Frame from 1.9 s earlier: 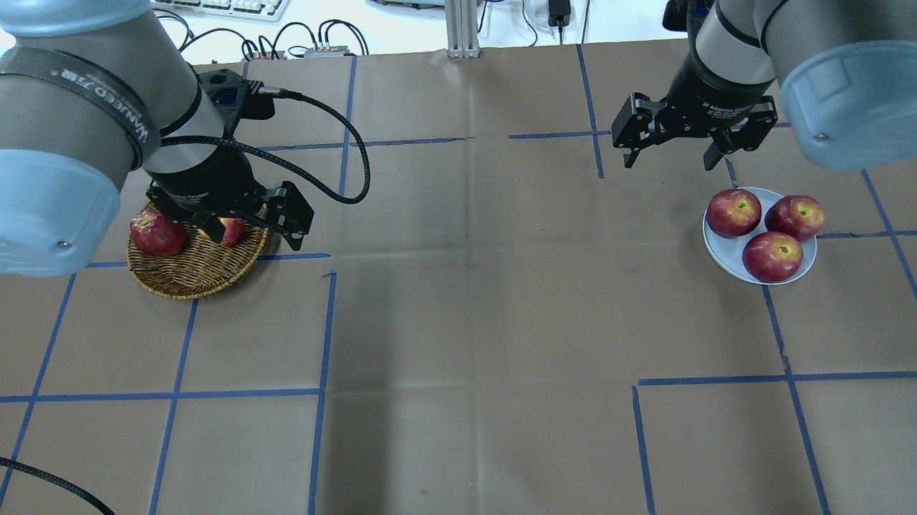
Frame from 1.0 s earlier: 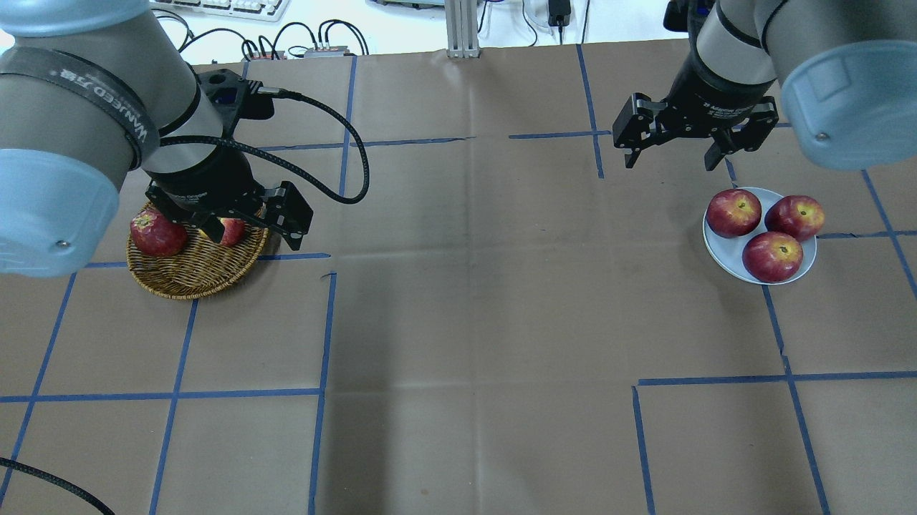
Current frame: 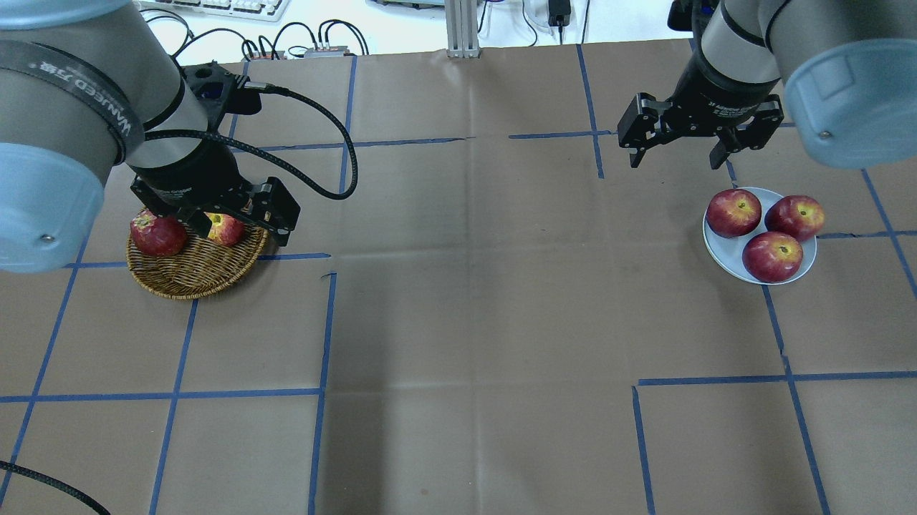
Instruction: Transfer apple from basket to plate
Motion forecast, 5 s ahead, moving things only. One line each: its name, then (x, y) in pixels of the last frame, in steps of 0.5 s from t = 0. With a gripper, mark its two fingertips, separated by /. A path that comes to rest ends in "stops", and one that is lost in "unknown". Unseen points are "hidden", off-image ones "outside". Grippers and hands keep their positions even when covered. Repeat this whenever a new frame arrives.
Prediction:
red-yellow apple: (219, 225) (219, 225) (219, 225) (219, 225) (219, 225) (219, 225) (219, 225) (252, 206) (323, 204) (425, 228) (454, 237)
robot's left gripper: (212, 231)/(283, 238) (208, 207)/(271, 217) (202, 187)/(253, 197) (203, 199)/(249, 209) (203, 211)/(247, 220) (209, 225)/(250, 232) (216, 226)/(243, 230) (227, 196)/(257, 199) (333, 210)/(365, 210) (416, 232)/(446, 232) (438, 240)/(468, 239)

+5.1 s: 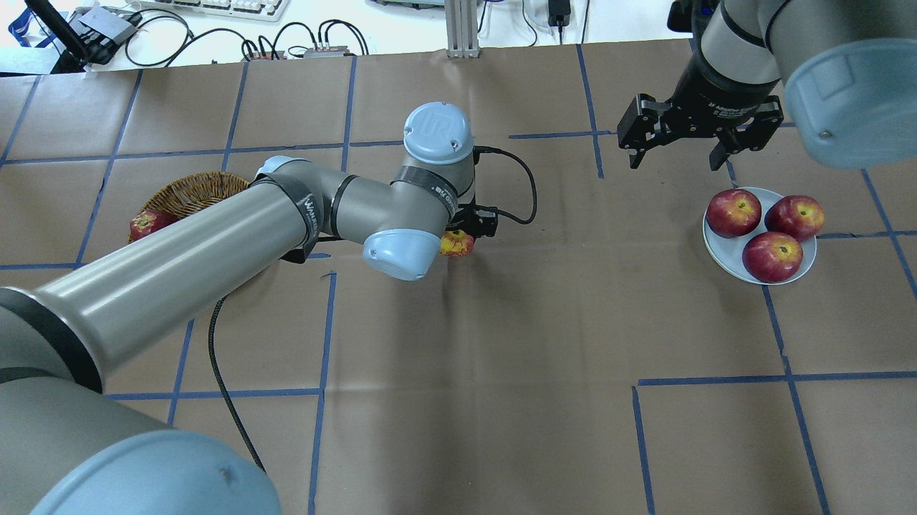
robot's left gripper: (441, 240)/(470, 239) (450, 243)/(480, 242) (453, 241)/(484, 240) (452, 239)/(485, 239) (445, 237)/(493, 237) (399, 204)/(454, 205) (282, 185)/(351, 187) (211, 215)/(288, 216) (186, 223)/(260, 224) (189, 223)/(262, 224) (193, 221)/(265, 222)
robot's right gripper: (636, 161)/(709, 164) (636, 161)/(709, 164) (636, 161)/(709, 164) (636, 161)/(709, 164) (636, 162)/(709, 164) (636, 162)/(709, 164) (628, 165)/(702, 167) (541, 172)/(609, 175) (456, 184)/(513, 187) (442, 215)/(493, 217) (450, 238)/(498, 240)

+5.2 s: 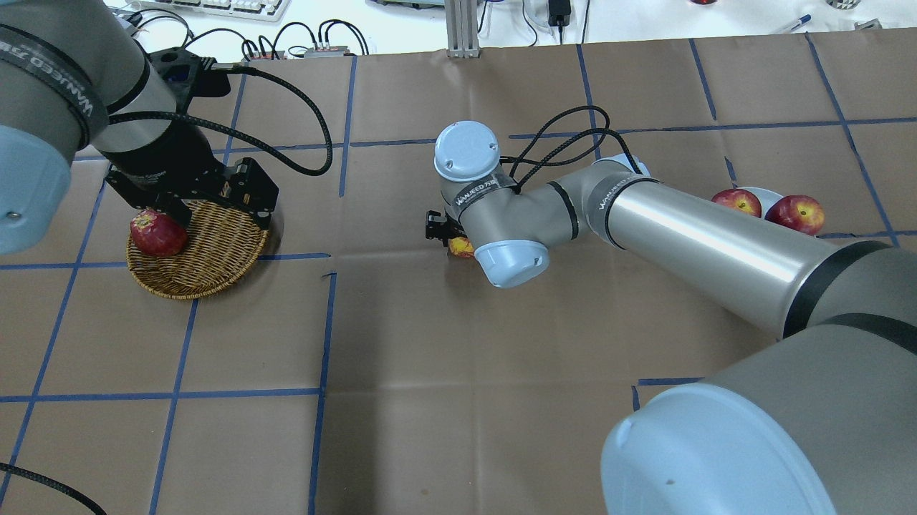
red-yellow apple: (468, 237) (470, 220) (486, 195) (614, 164) (752, 168) (795, 209) (792, 212) (786, 213) stops
robot's right gripper: (449, 239)/(497, 242) (458, 233)/(489, 235) (474, 188)/(503, 191) (607, 147)/(640, 147) (751, 178)/(784, 175) (766, 213)/(797, 211) (762, 215)/(792, 213) (759, 209)/(801, 206) (752, 169)/(810, 162) (708, 132)/(774, 129) (636, 139)/(709, 141)

